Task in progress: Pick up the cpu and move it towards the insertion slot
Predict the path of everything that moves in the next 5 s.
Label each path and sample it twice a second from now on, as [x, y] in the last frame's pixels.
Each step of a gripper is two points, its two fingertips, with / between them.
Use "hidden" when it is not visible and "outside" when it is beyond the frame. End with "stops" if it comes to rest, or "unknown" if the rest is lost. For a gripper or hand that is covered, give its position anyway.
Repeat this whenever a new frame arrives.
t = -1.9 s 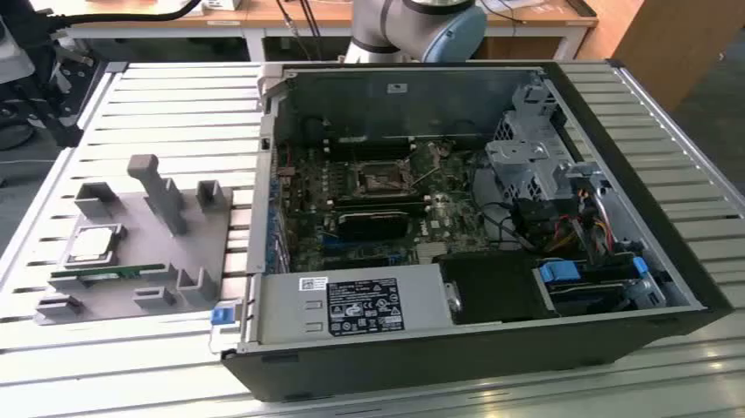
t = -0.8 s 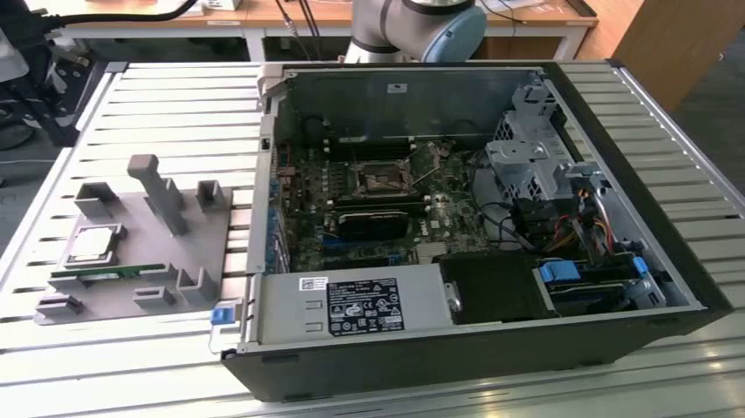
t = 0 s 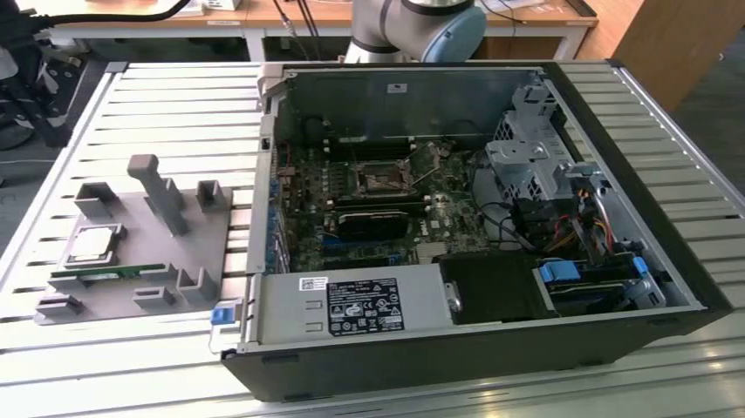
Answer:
gripper: [67, 140]/[66, 140] [62, 140]/[61, 140] [56, 140]/[55, 140] [49, 141]/[48, 141] [37, 141]/[37, 141] [26, 142]/[26, 142] [15, 143]/[15, 143] [19, 144]/[5, 145] [30, 146]/outside [41, 150]/outside [44, 156]/outside

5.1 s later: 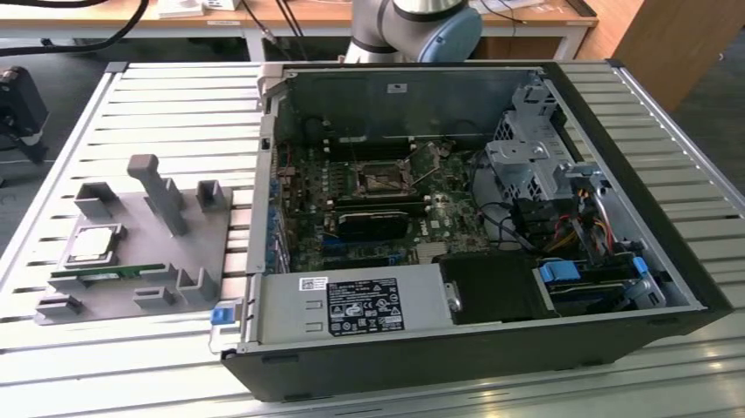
gripper: [44, 157]/outside [46, 163]/outside [50, 168]/outside [53, 172]/outside [55, 174]/[2, 177] [56, 176]/[4, 179] [58, 177]/[5, 181] stops

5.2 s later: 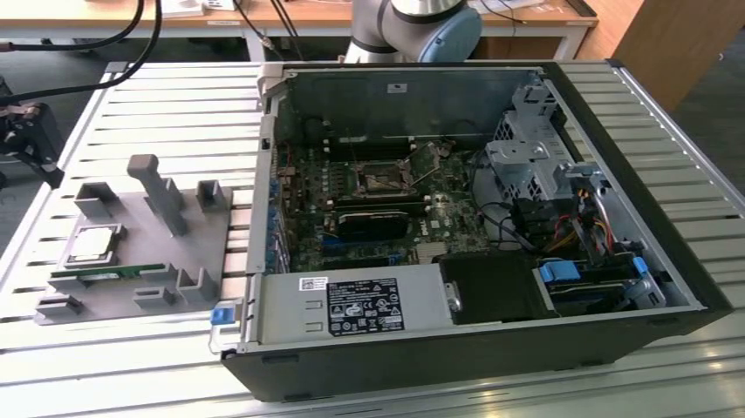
gripper: [61, 181]/[9, 184] [61, 181]/[9, 185] [62, 182]/[10, 185] [62, 183]/[11, 186] [64, 184]/[12, 187] [65, 186]/[15, 189] [68, 189]/[17, 192] [70, 192]/[20, 196] [74, 197]/[25, 201] [77, 201]/[28, 204] [78, 203]/[30, 206]

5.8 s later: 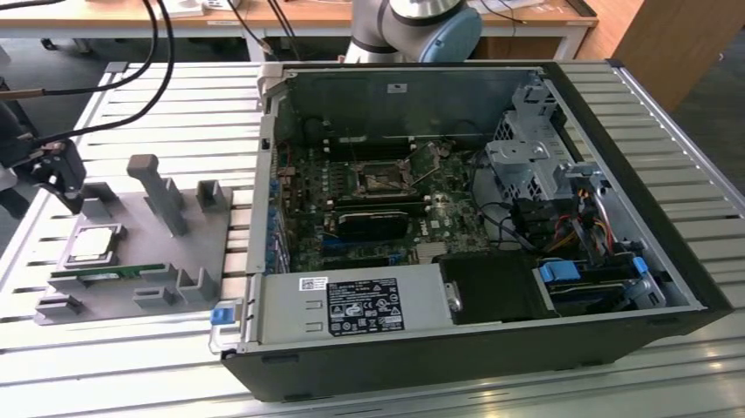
gripper: [80, 206]/[32, 210] [83, 209]/[36, 213] [87, 212]/[40, 215] [90, 215]/[43, 219] [93, 219]/[47, 223] [96, 222]/[51, 226] [99, 225]/[53, 229] [102, 227]/[52, 231] [104, 230]/[54, 234] [108, 234]/[58, 238] [109, 235]/[60, 240]

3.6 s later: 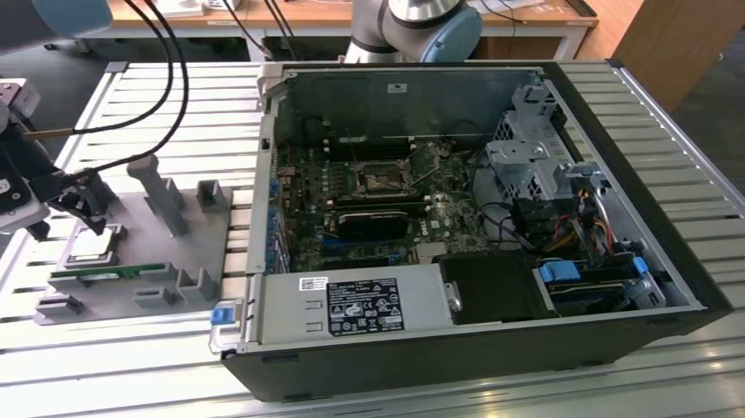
gripper: [103, 228]/[53, 232] [105, 231]/[55, 235] [108, 234]/[59, 238] [109, 236]/[60, 240] [110, 236]/[62, 241] [112, 237]/[64, 242] [115, 239]/[66, 243] [116, 239]/[68, 243] [117, 240]/[70, 244] stops

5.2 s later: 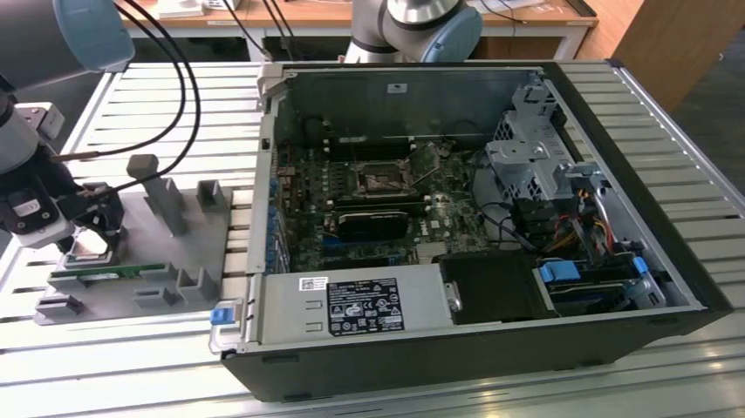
square silver CPU: [92, 243] [92, 243] [91, 242] [88, 240] [86, 238] [84, 236] [84, 235] [82, 234] [80, 232] stops
gripper: [117, 241]/[75, 244] [114, 242]/[79, 245] [114, 242]/[80, 245] [112, 239]/[77, 242] [110, 238]/[75, 240] [109, 236]/[74, 239] [109, 236]/[73, 238] [107, 234]/[72, 237] stops

